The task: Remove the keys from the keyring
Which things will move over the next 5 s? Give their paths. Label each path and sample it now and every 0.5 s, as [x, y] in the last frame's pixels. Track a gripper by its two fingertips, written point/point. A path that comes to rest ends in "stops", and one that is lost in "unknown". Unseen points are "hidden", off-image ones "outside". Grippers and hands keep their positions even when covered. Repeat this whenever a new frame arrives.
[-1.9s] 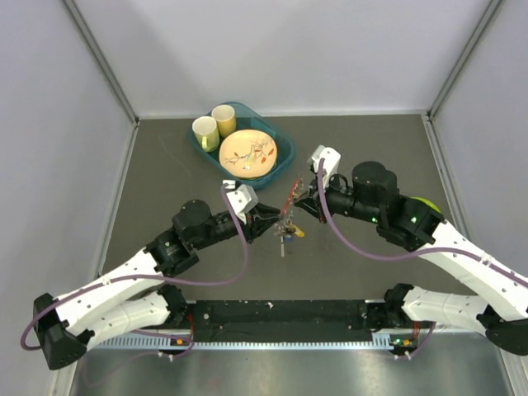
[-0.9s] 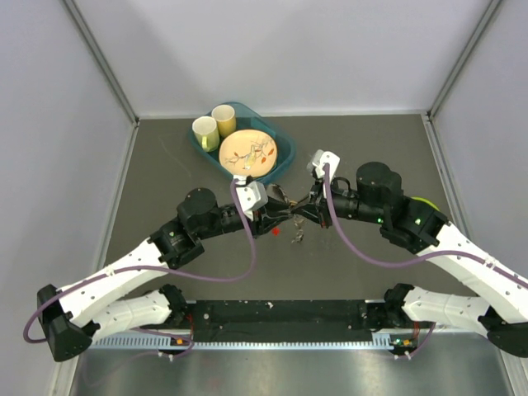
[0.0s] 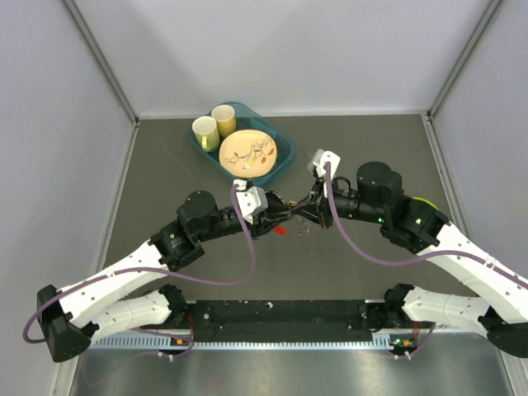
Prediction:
robot's left gripper: [290, 208]/[292, 214] [287, 205]/[290, 211] [290, 210]/[291, 212] [291, 213]/[291, 213] [288, 213]/[288, 213] [287, 213]/[287, 213] [290, 212]/[290, 212] [291, 209]/[291, 209] [290, 210]/[290, 210] [289, 214]/[289, 214] [287, 219]/[287, 219]

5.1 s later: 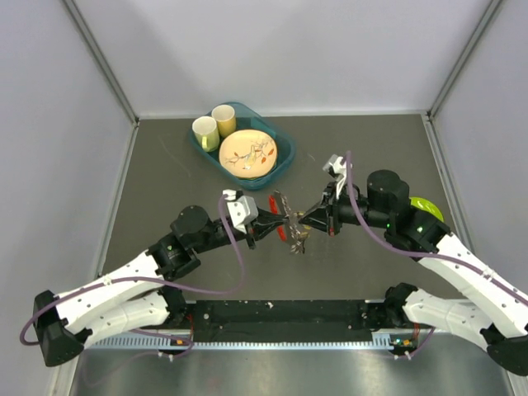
metal keyring holder with red handle and keys: [287, 221] [289, 222] [292, 228] [295, 232] [295, 235] [294, 234] [291, 231] [290, 231] [290, 232] [292, 233] [288, 230]
robot's left gripper: [288, 219]/[288, 219] [290, 218]/[290, 218] [296, 227]/[296, 227] [296, 230]/[296, 230] [297, 231]/[297, 231] [297, 232]/[297, 232] [295, 229]/[295, 229] stops
robot's right gripper: [299, 218]/[299, 218] [300, 221]/[301, 220] [311, 219]/[313, 213] [304, 227]/[305, 221] [298, 229]/[298, 225] stops

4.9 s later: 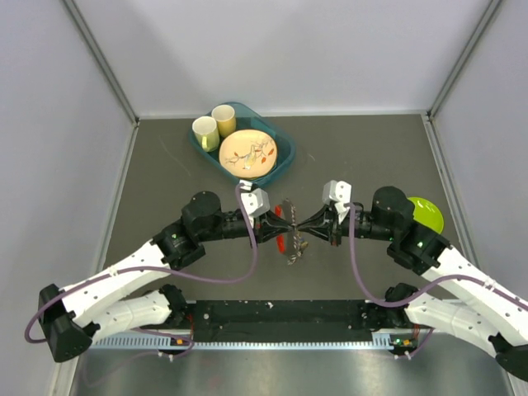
metal keyring holder with red handle and keys: [288, 230] [291, 229] [292, 226] [291, 228] [291, 229] [289, 232] [283, 218] [289, 214] [285, 210] stops
robot's left gripper: [292, 226]/[292, 227] [292, 226]/[292, 227] [286, 223]/[288, 229] [291, 217]/[293, 224] [291, 220]/[292, 225] [294, 226]/[294, 226] [286, 212]/[286, 212] [288, 202]/[288, 202] [283, 198]/[283, 198] stops
robot's right gripper: [297, 226]/[297, 226] [298, 226]/[298, 226] [299, 223]/[299, 223] [296, 223]/[296, 223] [296, 225]/[296, 225] [296, 225]/[296, 225] [300, 218]/[303, 210] [300, 212]/[306, 203] [295, 212]/[302, 198] [303, 207]/[311, 192] [300, 209]/[307, 192]

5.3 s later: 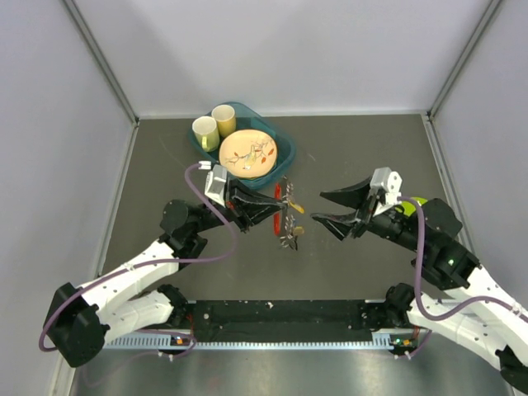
metal keyring holder with red handle and keys: [285, 213] [285, 214] [285, 214] [286, 211] [283, 207] [277, 205] [270, 202] [273, 204] [276, 214] [275, 222] [270, 225]
robot's left gripper: [286, 203]/[286, 203] [286, 205]/[286, 205] [287, 206]/[287, 206] [285, 199]/[285, 199] [283, 194]/[283, 194] [283, 191]/[283, 191] [281, 187]/[281, 187] [278, 189]/[278, 189] [282, 208]/[282, 208] [281, 214]/[281, 214] [281, 215]/[281, 215]
robot's right gripper: [311, 212]/[319, 193] [297, 215]/[305, 195] [294, 208]/[300, 193] [305, 198]/[305, 198] [306, 202]/[306, 202] [296, 208]/[296, 208] [293, 209]/[293, 209] [289, 219]/[295, 208] [292, 216]/[298, 203] [288, 223]/[290, 215] [281, 222]/[282, 215]

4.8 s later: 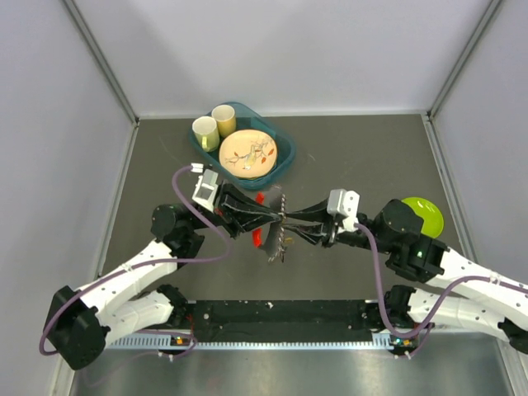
metal keyring holder with red handle and keys: [271, 224] [272, 225] [284, 220] [289, 224] [287, 226] [289, 227] [291, 229] [293, 230] [291, 226] [289, 221] [283, 219]
robot's left gripper: [281, 214]/[281, 214] [281, 213]/[281, 213] [283, 206]/[284, 213] [275, 197]/[276, 203] [291, 212]/[291, 217] [290, 218]/[288, 226] [289, 224]/[289, 224] [292, 214]/[292, 214] [291, 209]/[291, 209] [288, 205]/[288, 205] [282, 201]/[282, 201]
robot's right gripper: [282, 223]/[284, 215] [280, 216]/[280, 216] [291, 213]/[291, 213] [292, 220]/[292, 220] [291, 224]/[292, 223] [291, 226]/[291, 226] [292, 226]/[292, 226] [298, 219]/[298, 218] [299, 215]/[299, 214] [296, 213]/[296, 212] [291, 210]/[291, 210]

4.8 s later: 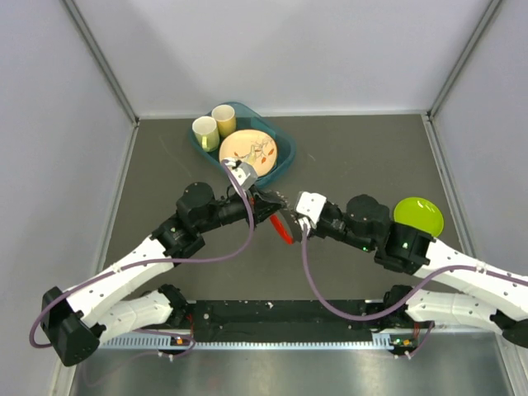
metal keyring holder with red handle and keys: [285, 219] [279, 219] [277, 219] [275, 216] [274, 213] [273, 211] [276, 217] [272, 220] [271, 215] [271, 209] [264, 211]
robot's left gripper: [284, 201]/[284, 201] [278, 203]/[278, 203] [276, 203]/[276, 203] [275, 202]/[275, 202] [275, 200]/[275, 200] [278, 198]/[278, 198] [276, 203]/[276, 203] [273, 204]/[273, 204] [273, 200]/[273, 200] [276, 197]/[276, 197] [264, 197]/[264, 197]
robot's right gripper: [293, 209]/[293, 209] [286, 213]/[286, 213] [285, 213]/[285, 213] [285, 211]/[285, 211] [283, 206]/[283, 206] [283, 203]/[283, 203] [287, 206]/[287, 206] [283, 209]/[283, 209] [282, 208]/[282, 208] [283, 214]/[283, 214] [298, 214]/[298, 214]

